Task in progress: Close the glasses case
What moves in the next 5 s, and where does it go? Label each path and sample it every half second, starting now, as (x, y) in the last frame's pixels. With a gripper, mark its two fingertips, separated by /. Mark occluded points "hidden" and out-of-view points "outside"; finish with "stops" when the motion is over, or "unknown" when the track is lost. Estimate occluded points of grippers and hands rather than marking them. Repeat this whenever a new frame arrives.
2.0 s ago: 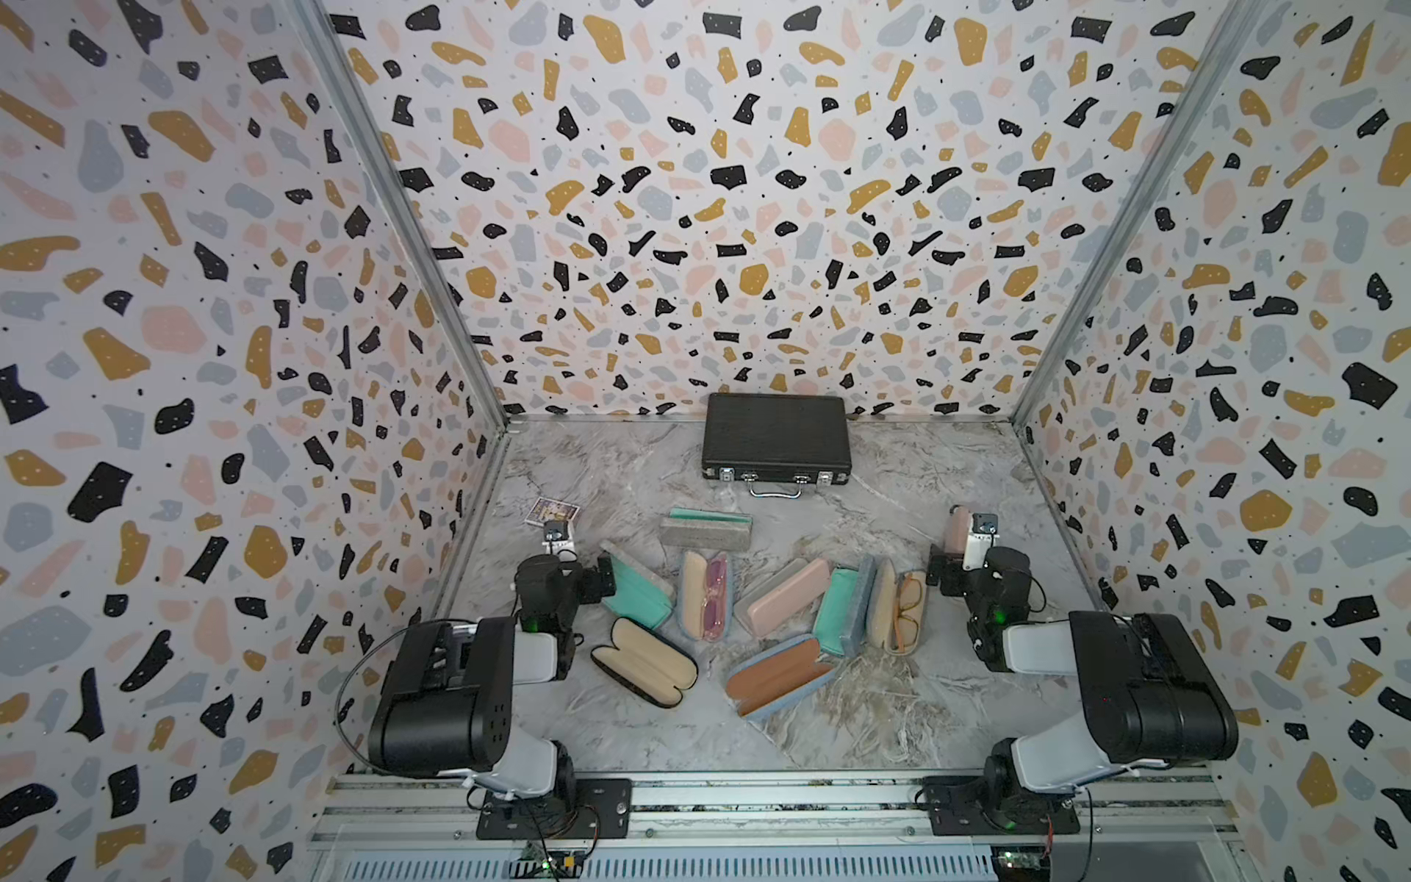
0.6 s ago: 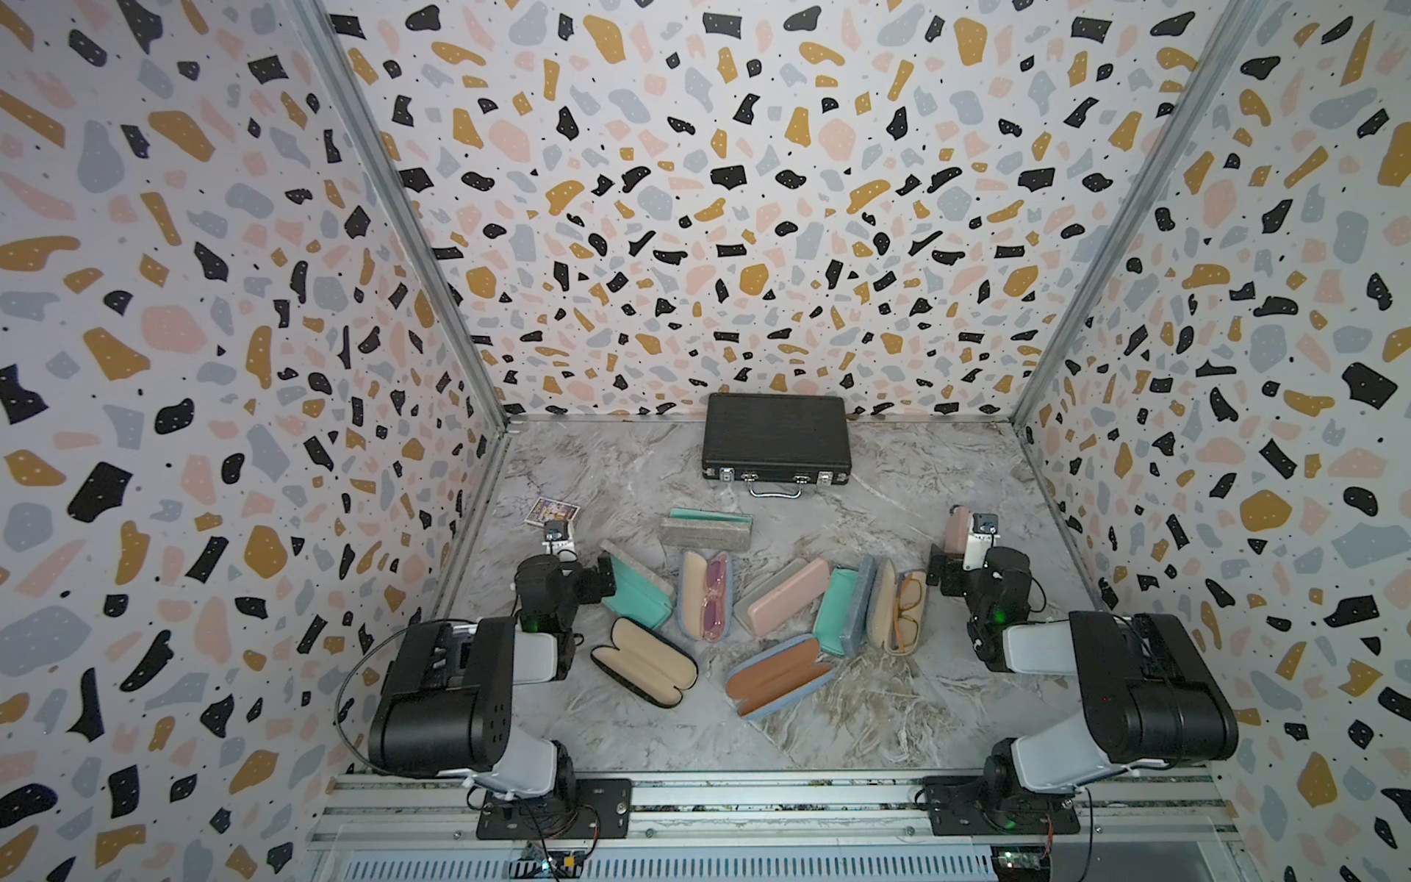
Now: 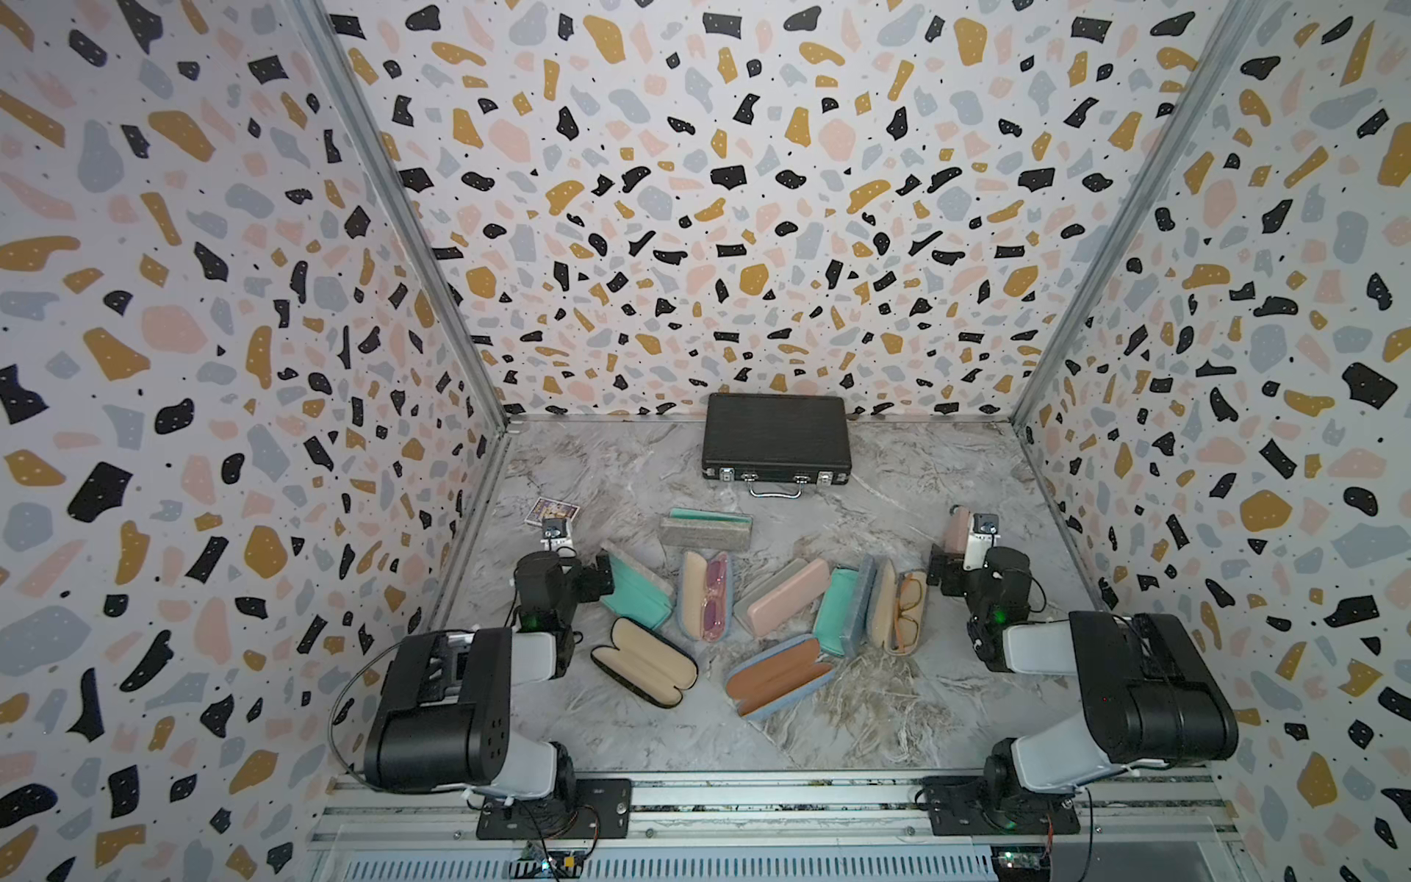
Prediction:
robot's left gripper: (550, 558)/(604, 553) (528, 533)/(585, 522) (496, 534)/(552, 503) (506, 534)/(554, 493) (533, 542)/(577, 502) (546, 514)/(599, 483) (561, 506)/(624, 492) (570, 511)/(631, 498) stops
robot's right gripper: (936, 548)/(990, 551) (946, 538)/(1002, 543) (992, 507)/(1051, 532) (1004, 491)/(1067, 520) (920, 511)/(978, 520) (805, 501)/(854, 479) (755, 530)/(792, 497) (725, 549)/(752, 514) (721, 548)/(747, 515) (723, 547)/(745, 518) (731, 535)/(739, 526)

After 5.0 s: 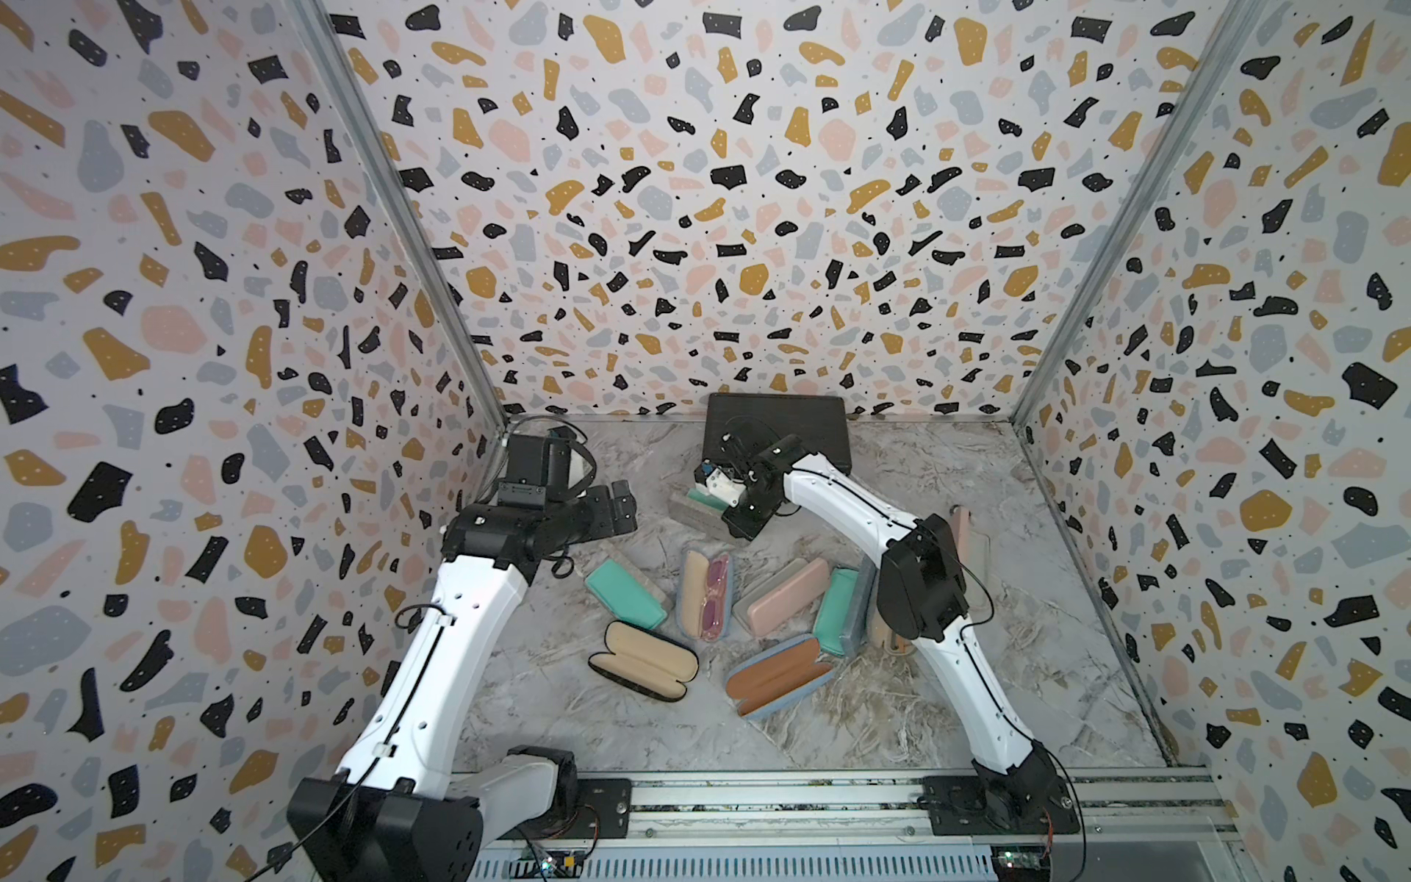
grey glasses case with teal lining: (708, 516) (728, 518) (748, 520) (764, 519) (769, 519) (758, 523) (745, 527) stops
robot's left gripper: (574, 516)/(635, 504) (576, 518)/(636, 505) (580, 523)/(638, 510) (578, 525)/(637, 511) (576, 524)/(636, 511) (575, 528)/(634, 514) (573, 531)/(633, 518) (569, 519)/(630, 506) (569, 467)/(631, 457) (634, 489)/(656, 483) (672, 516)/(673, 515)
robot's right gripper: (731, 535)/(739, 526) (736, 534)/(741, 528) (746, 537)/(753, 532) (762, 530)/(769, 527) (762, 532)/(770, 529) (741, 542)/(750, 539) (726, 542)/(743, 535) (749, 492)/(785, 474) (814, 454)/(872, 430) (811, 498)/(820, 495) (797, 524)/(798, 524)

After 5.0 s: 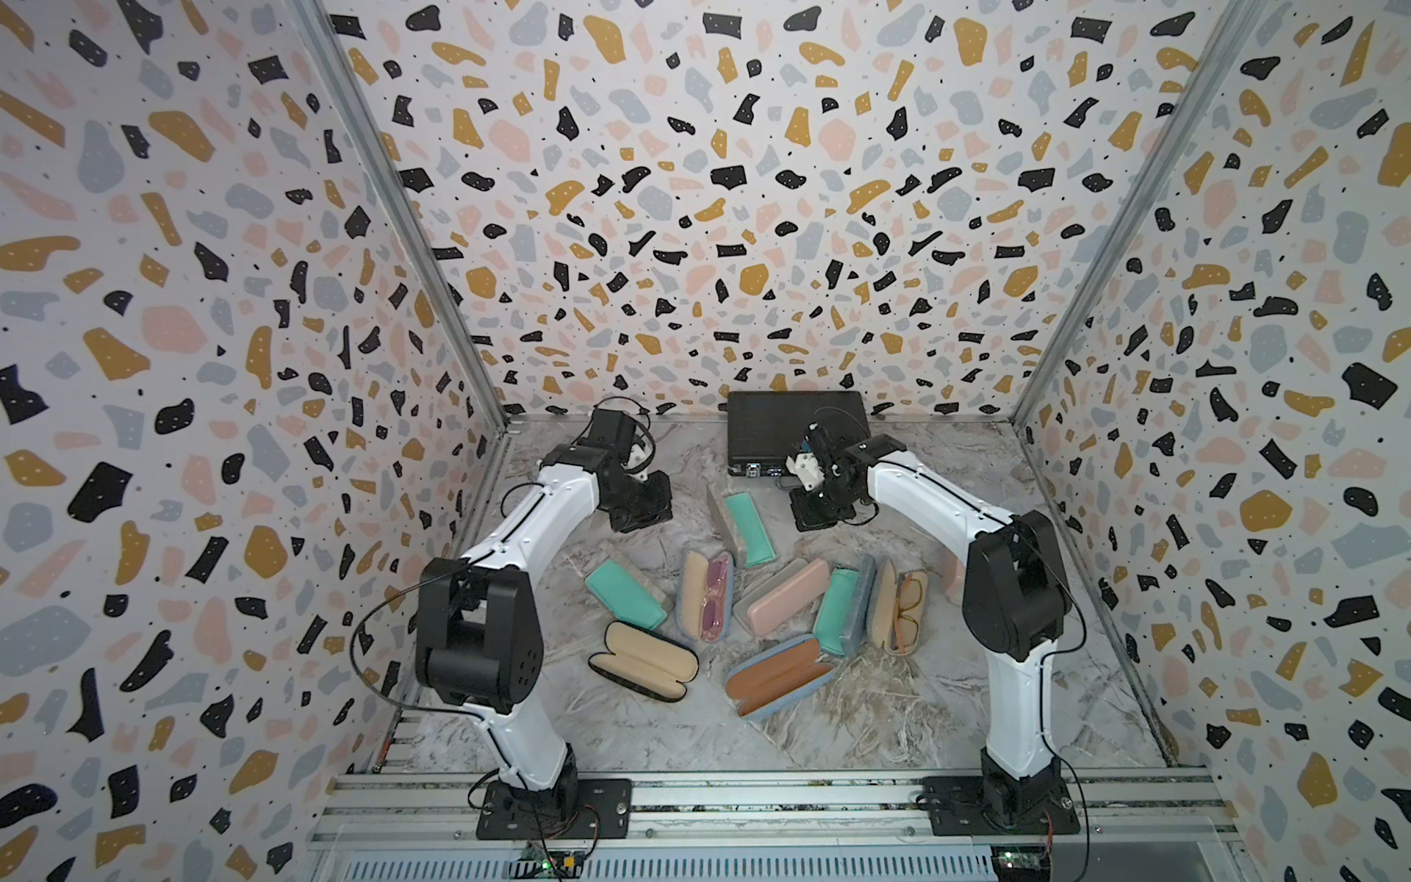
robot's left gripper: (672, 516)/(673, 515) (695, 520)/(696, 520) (707, 523)/(708, 523) (718, 523)/(719, 523) (726, 527)/(727, 526) (730, 526)/(732, 526) (734, 529)/(735, 528) (739, 528)/(740, 528) (747, 534)/(749, 533) (727, 496)/(733, 495) (668, 507)/(703, 501)
robot's right gripper: (797, 524)/(798, 524) (789, 527)/(789, 527) (783, 528)/(784, 528) (780, 535)/(781, 535) (775, 540)/(776, 540) (773, 542)/(775, 542) (771, 539)/(773, 539) (771, 539)/(773, 539) (766, 538)/(768, 538) (781, 521)/(795, 520) (806, 521)/(846, 520)

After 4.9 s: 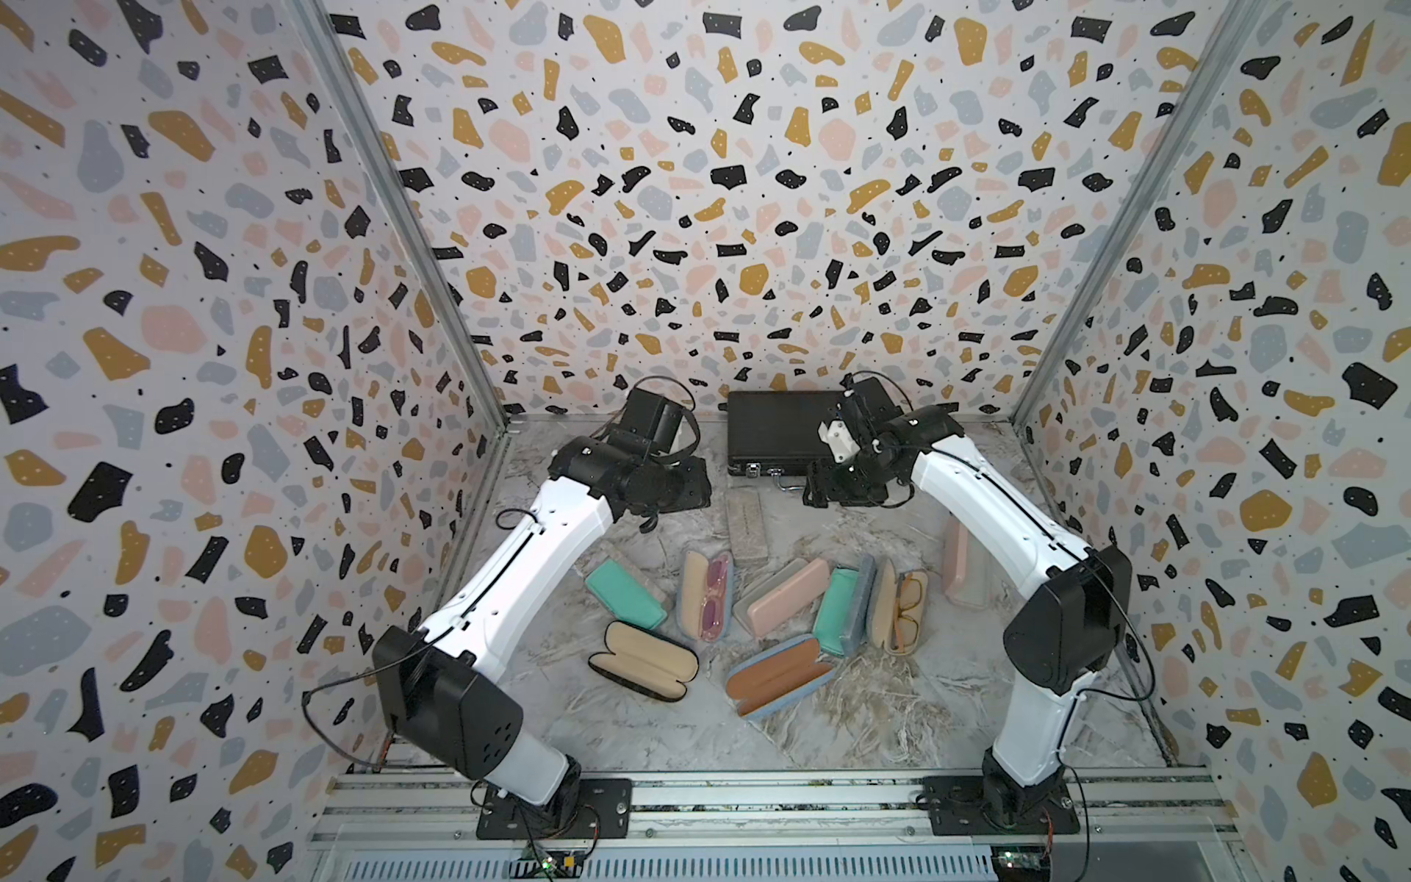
pink glasses case: (783, 595) (783, 595) (783, 595) (780, 598) (778, 599) (776, 600) (790, 577) (806, 547) (813, 534) stops
robot's left gripper: (675, 495)/(711, 489) (652, 516)/(688, 510) (646, 530)/(682, 523) (646, 535)/(682, 528) (647, 538)/(682, 531) (646, 540)/(681, 533) (647, 541)/(682, 534) (662, 542)/(694, 534) (685, 533)/(712, 526) (694, 527)/(720, 519) (712, 520)/(729, 515)
robot's right gripper: (803, 501)/(837, 501) (798, 575)/(845, 576) (786, 579)/(832, 583) (776, 581)/(820, 585) (784, 584)/(805, 586) (793, 582)/(802, 582) (804, 560)/(812, 560) (826, 524)/(834, 525) (835, 515)/(843, 516) (829, 513)/(839, 514) (824, 508)/(844, 511)

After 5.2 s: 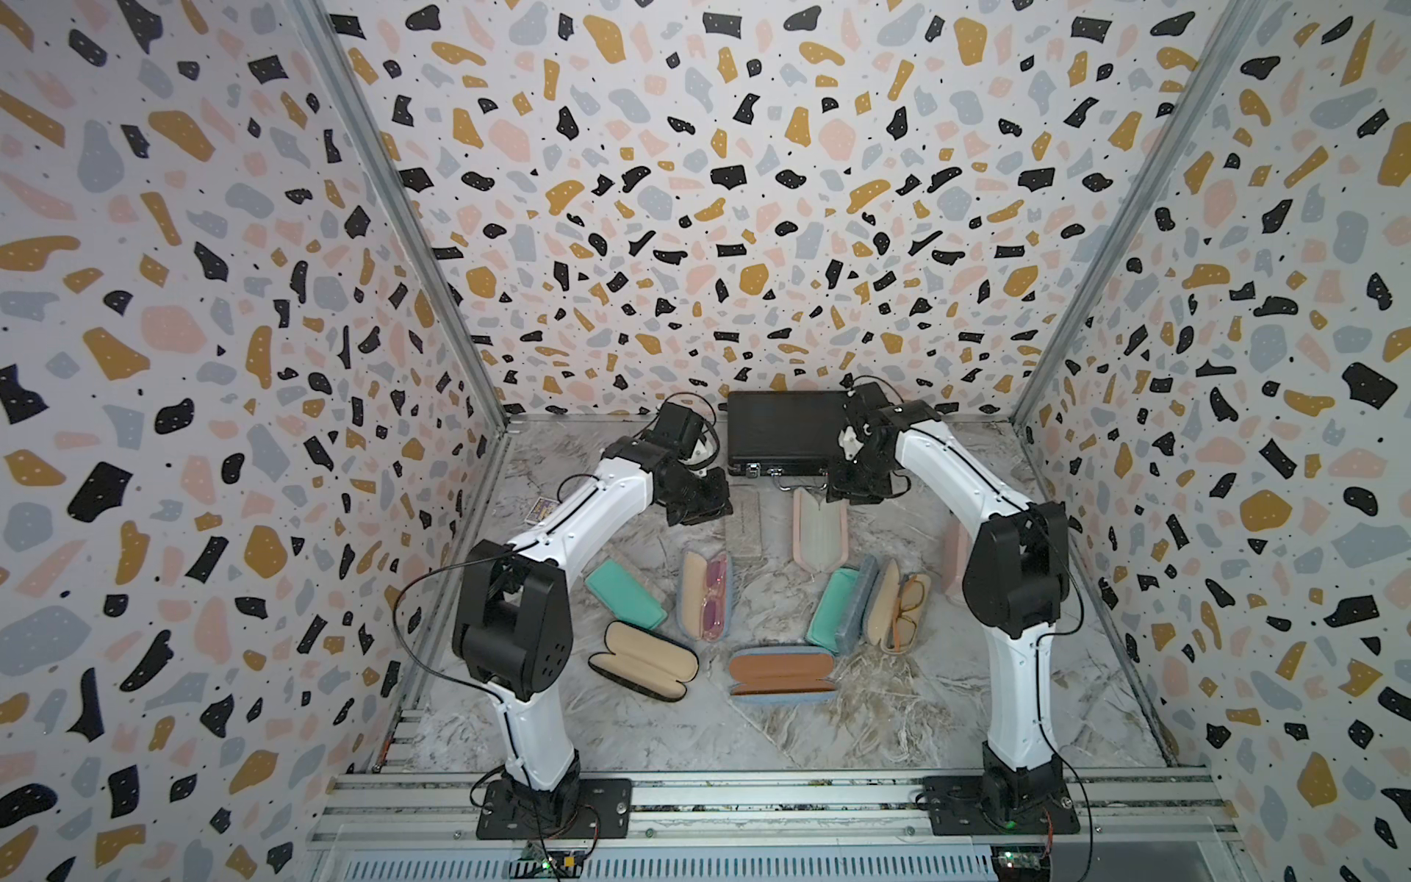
robot's left gripper: (724, 514)/(735, 511) (749, 522)/(750, 521) (758, 531)/(760, 531) (776, 534)/(777, 534) (786, 537)/(787, 537) (794, 542)/(796, 542) (800, 542)/(802, 542) (805, 543)/(806, 543) (805, 543)/(807, 543) (819, 539)/(820, 539) (814, 533)/(815, 533)
robot's right gripper: (827, 498)/(849, 501) (866, 516)/(867, 516) (860, 528)/(861, 528) (858, 532)/(859, 532) (855, 536)/(855, 536) (849, 538)/(850, 538) (845, 539)/(846, 539) (842, 539)/(843, 539) (841, 539)/(841, 539) (829, 541)/(829, 541) (832, 531)/(839, 532)

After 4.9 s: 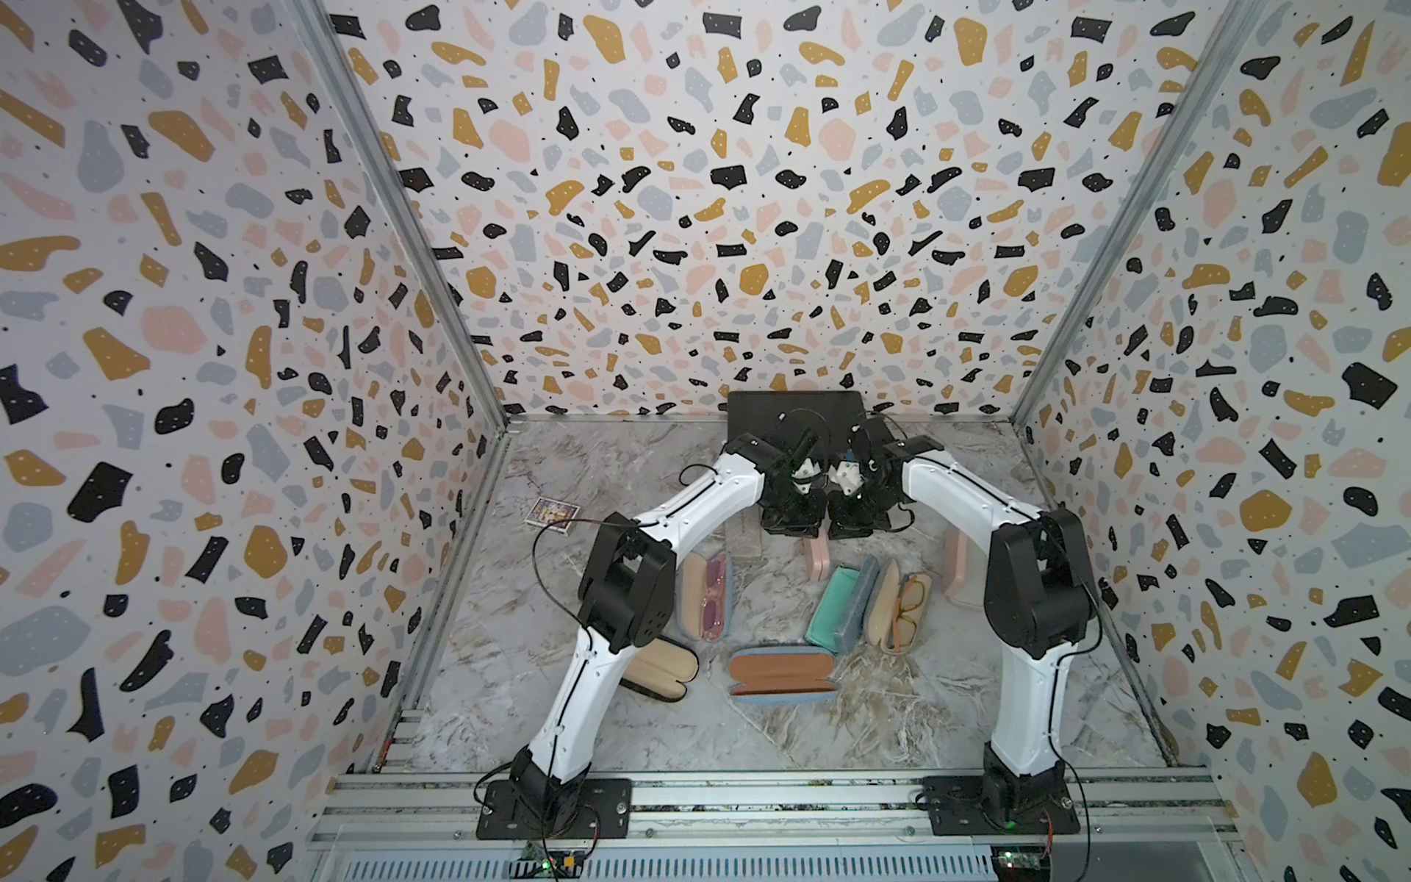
pink glasses case: (820, 536) (816, 534) (820, 536) (861, 524) (958, 488) (1037, 528) (1041, 580) (1032, 598) stops
robot's left gripper: (820, 536)/(821, 536) (734, 516)/(769, 515) (625, 523)/(677, 512) (621, 529)/(672, 516) (628, 531)/(678, 518) (643, 531)/(689, 517) (647, 532)/(692, 517) (647, 532)/(692, 517) (645, 533)/(691, 518) (640, 529)/(686, 514) (634, 541)/(682, 525)
robot's right gripper: (829, 535)/(833, 536) (830, 529)/(858, 531) (809, 545)/(840, 544) (814, 542)/(829, 542) (908, 475)/(925, 478) (1027, 528)/(1045, 535) (1029, 584)/(1046, 593) (1020, 598)/(1038, 607) (1016, 596)/(1045, 612) (982, 569)/(1018, 587) (892, 576)/(932, 585)

